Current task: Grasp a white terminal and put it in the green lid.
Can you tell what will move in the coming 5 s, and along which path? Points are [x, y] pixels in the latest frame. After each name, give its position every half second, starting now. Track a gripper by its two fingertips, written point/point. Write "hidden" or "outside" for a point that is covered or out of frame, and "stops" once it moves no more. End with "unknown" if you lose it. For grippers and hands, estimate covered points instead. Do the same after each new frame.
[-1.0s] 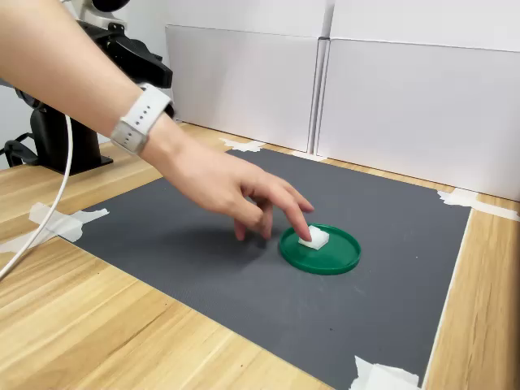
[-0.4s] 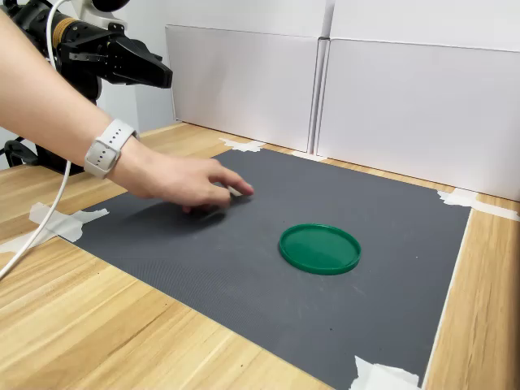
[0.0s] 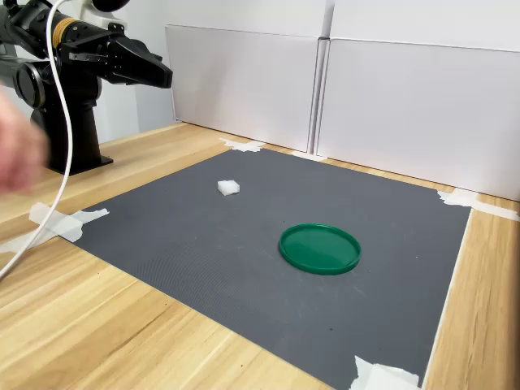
gripper: [169, 86]/[169, 86] [169, 86]/[169, 86] [168, 85]/[168, 85] [171, 101]/[171, 101] [214, 79]/[214, 79] [190, 140]/[191, 140] [212, 134]/[221, 142] [219, 135]/[239, 148] [220, 158]/[240, 176] [215, 175]/[234, 195] [218, 182]/[228, 193]

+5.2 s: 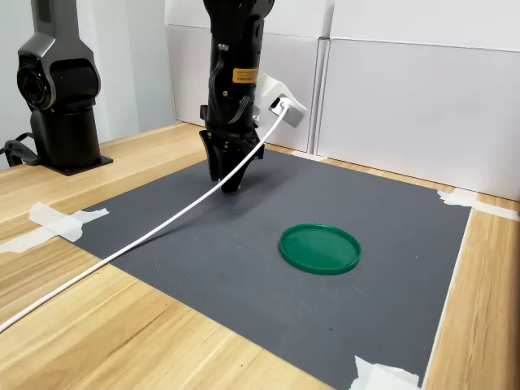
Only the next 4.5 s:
white terminal block: [228, 185] hidden hidden hidden [307, 245] stops
gripper: [219, 180]/[229, 191] [248, 152]/[260, 160] [309, 152]/[323, 160] [296, 212]/[307, 226] [298, 208]/[316, 231] [353, 118]/[366, 121] outside outside [173, 90]/[173, 90] [167, 91]/[166, 91]

